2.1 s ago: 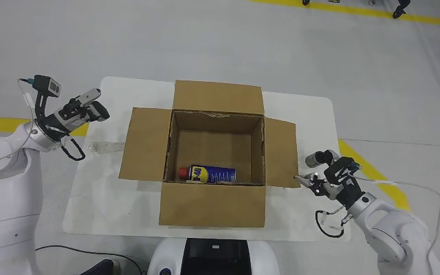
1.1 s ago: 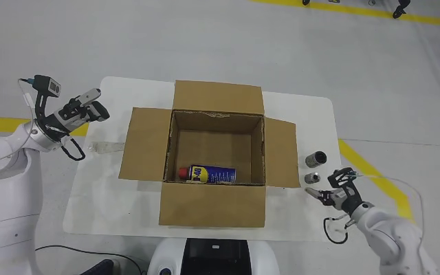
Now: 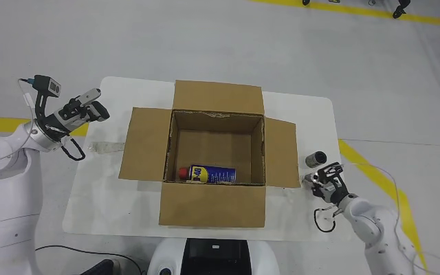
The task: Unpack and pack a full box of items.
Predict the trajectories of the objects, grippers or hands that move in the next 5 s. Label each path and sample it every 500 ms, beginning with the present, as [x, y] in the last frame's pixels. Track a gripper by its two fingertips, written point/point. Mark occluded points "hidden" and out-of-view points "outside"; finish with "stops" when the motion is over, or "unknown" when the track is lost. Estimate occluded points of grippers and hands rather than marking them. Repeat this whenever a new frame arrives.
small silver metal socket: [312, 178] [316, 177] [327, 171] [310, 159] [291, 152] [280, 150] [279, 149] [246, 143] [229, 144] [224, 148] [224, 151]
right gripper: [303, 181]/[317, 173] [309, 179]/[318, 172] [320, 174]/[332, 166] [303, 163]/[316, 153] [284, 156]/[297, 145] [274, 155]/[287, 142] [272, 154]/[284, 142] [239, 149]/[249, 134] [223, 149]/[230, 136] [219, 153]/[226, 141] [219, 155]/[226, 144]

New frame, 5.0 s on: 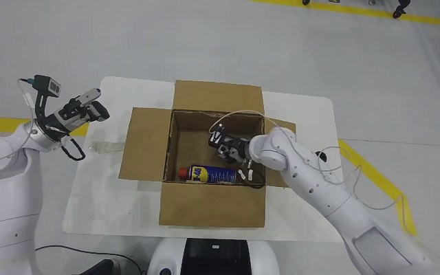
right gripper: [219, 155]/[226, 144] [217, 156]/[227, 142] [230, 156]/[240, 139] [243, 156]/[252, 136] [275, 162]/[289, 147] [293, 165]/[310, 150] [298, 166]/[317, 152] [299, 166]/[319, 151] [304, 167]/[330, 149] [313, 164]/[337, 151] [313, 163]/[332, 151]

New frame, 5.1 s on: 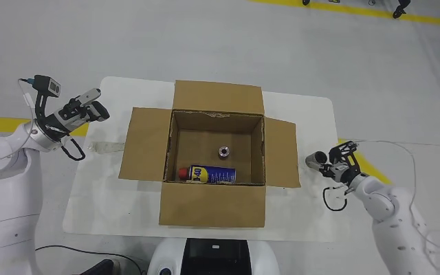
large gray metal socket: [316, 159] [316, 159] [317, 156] [316, 148] [305, 144] [291, 148] [284, 148] [272, 146] [259, 144] [233, 141] [212, 139]
right gripper: [312, 163]/[331, 151] [309, 162]/[322, 152] [310, 158]/[324, 149] [309, 152]/[325, 140] [298, 150]/[315, 134] [284, 155]/[301, 137] [278, 156]/[293, 137] [265, 155]/[279, 133] [253, 154]/[265, 130] [228, 151]/[236, 127] [208, 149]/[213, 126]

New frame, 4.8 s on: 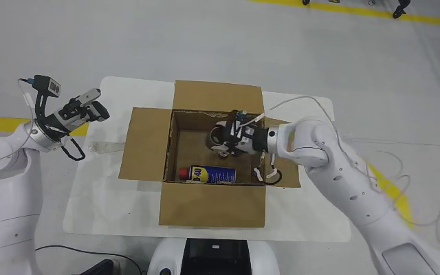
large gray metal socket: [215, 137] [208, 142] [207, 147] [207, 152] stops
right gripper: [211, 148]/[217, 124] [203, 151]/[208, 131] [201, 155]/[205, 136] [200, 158]/[204, 140] [199, 159]/[203, 135] [200, 155]/[203, 124] [219, 163]/[225, 126] [245, 177]/[255, 138] [271, 181]/[283, 146] [285, 178]/[300, 147] [285, 178]/[300, 147]

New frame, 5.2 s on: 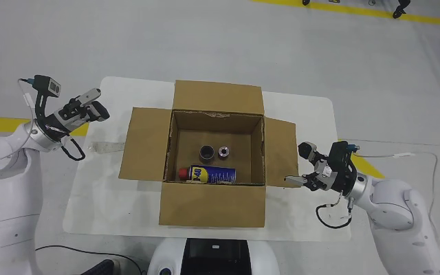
left gripper: [99, 91]/[107, 116] [110, 96]/[116, 119] [121, 102]/[126, 122] [137, 109]/[140, 126] [158, 118]/[162, 132] [180, 127]/[183, 138] [190, 129]/[190, 139] [192, 127]/[187, 135] [131, 90]/[141, 108] [97, 77]/[113, 99] [89, 76]/[107, 98]

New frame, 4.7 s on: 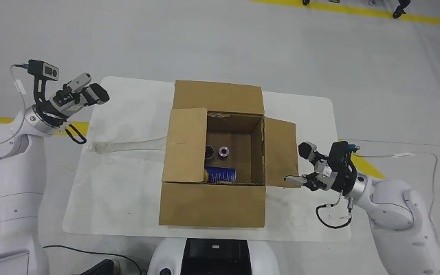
right gripper: [285, 178]/[300, 147] [292, 170]/[303, 149] [298, 163]/[305, 150] [298, 159]/[302, 158] [295, 162]/[296, 168] [297, 162]/[295, 161] [282, 169]/[273, 158] [257, 181]/[251, 165] [237, 190]/[240, 170] [258, 184]/[254, 167] [284, 187]/[279, 175]

